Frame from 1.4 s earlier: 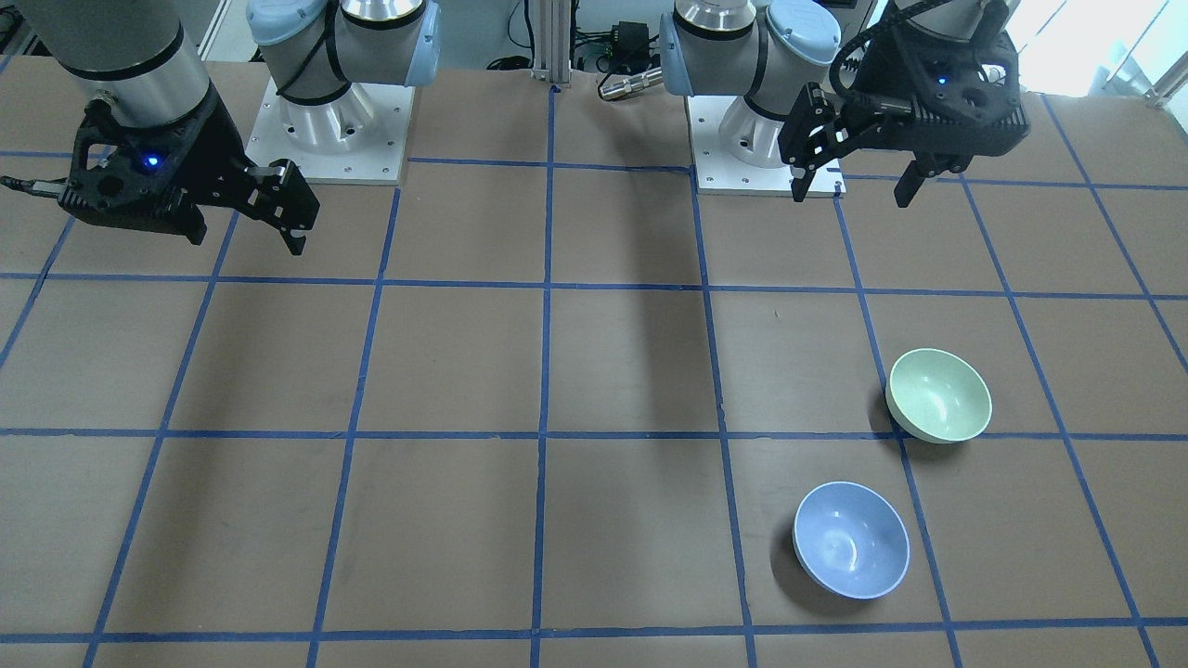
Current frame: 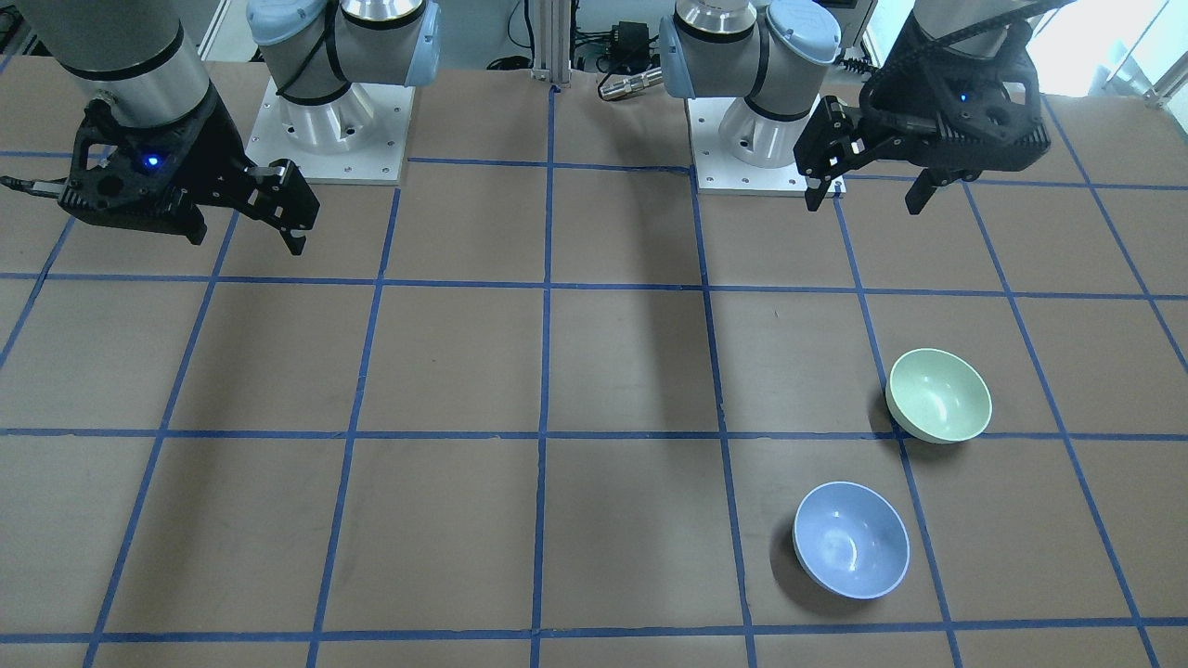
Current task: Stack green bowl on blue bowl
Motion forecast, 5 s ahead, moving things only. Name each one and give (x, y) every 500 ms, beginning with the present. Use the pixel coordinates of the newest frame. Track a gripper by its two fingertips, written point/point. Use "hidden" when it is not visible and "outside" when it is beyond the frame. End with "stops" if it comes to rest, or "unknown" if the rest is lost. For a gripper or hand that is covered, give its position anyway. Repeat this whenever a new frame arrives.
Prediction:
robot's left gripper: (903, 211)/(812, 207) (907, 216)/(817, 213) (996, 255)/(914, 248) (1045, 325)/(978, 311) (1043, 371)/(985, 357) (1027, 408)/(972, 394) (983, 409)/(937, 402) (975, 406)/(929, 399) (972, 406)/(927, 399) (963, 407)/(930, 402) (948, 406)/(941, 405)

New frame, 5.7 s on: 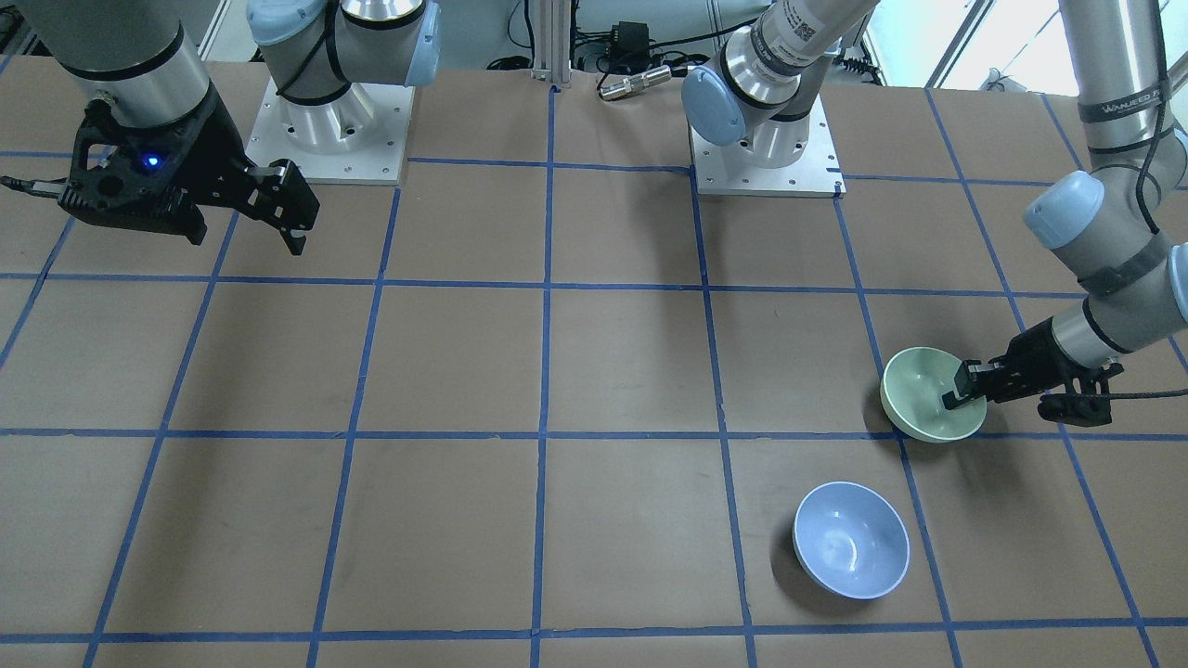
green bowl: (934, 393) (952, 390) (969, 387) (960, 412) (944, 445) (923, 482) (902, 521) (885, 550) (880, 545) (876, 540) (868, 539)
robot's left gripper: (949, 406)/(943, 405) (960, 404)/(955, 403) (985, 400)/(980, 399) (1012, 414)/(1006, 414) (964, 450)/(959, 449) (937, 507)/(932, 507) (921, 545)/(915, 546) (897, 547)/(892, 547) (893, 545)/(889, 546) (892, 537)/(887, 538) (909, 521)/(882, 525)

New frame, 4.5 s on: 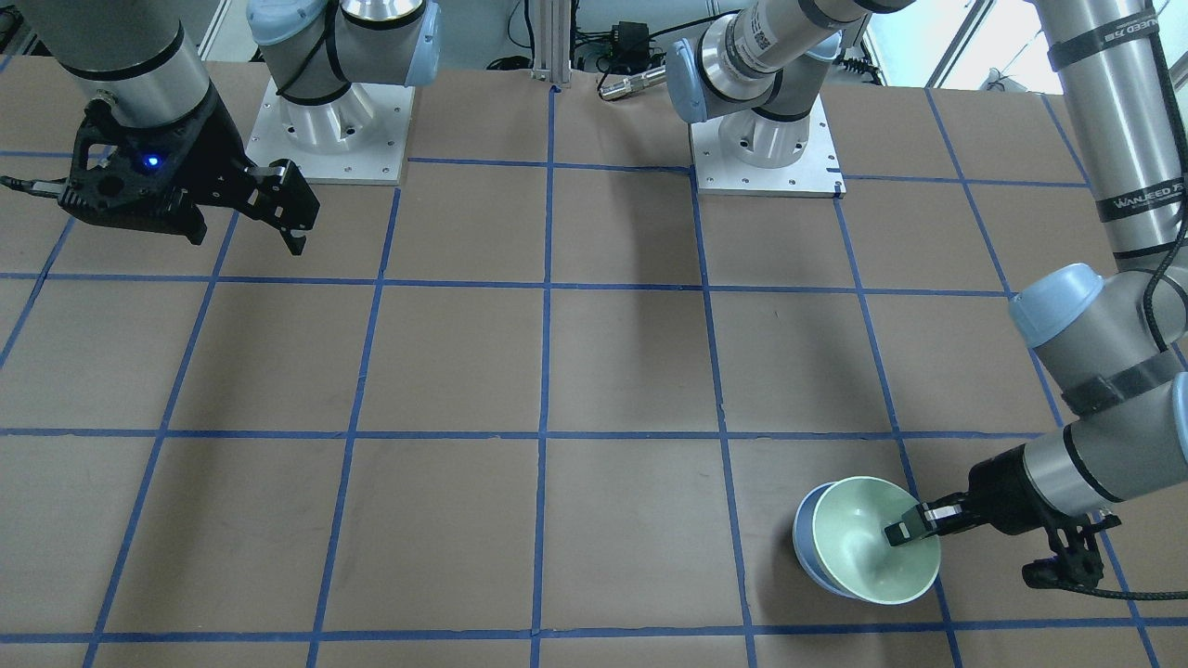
robot's left gripper: (892, 538)/(887, 538) (908, 521)/(882, 525) (952, 489)/(897, 495) (942, 431)/(869, 437) (909, 353)/(826, 357) (863, 292)/(771, 292) (866, 256)/(773, 254) (869, 248)/(775, 243) (876, 233)/(782, 229) stops

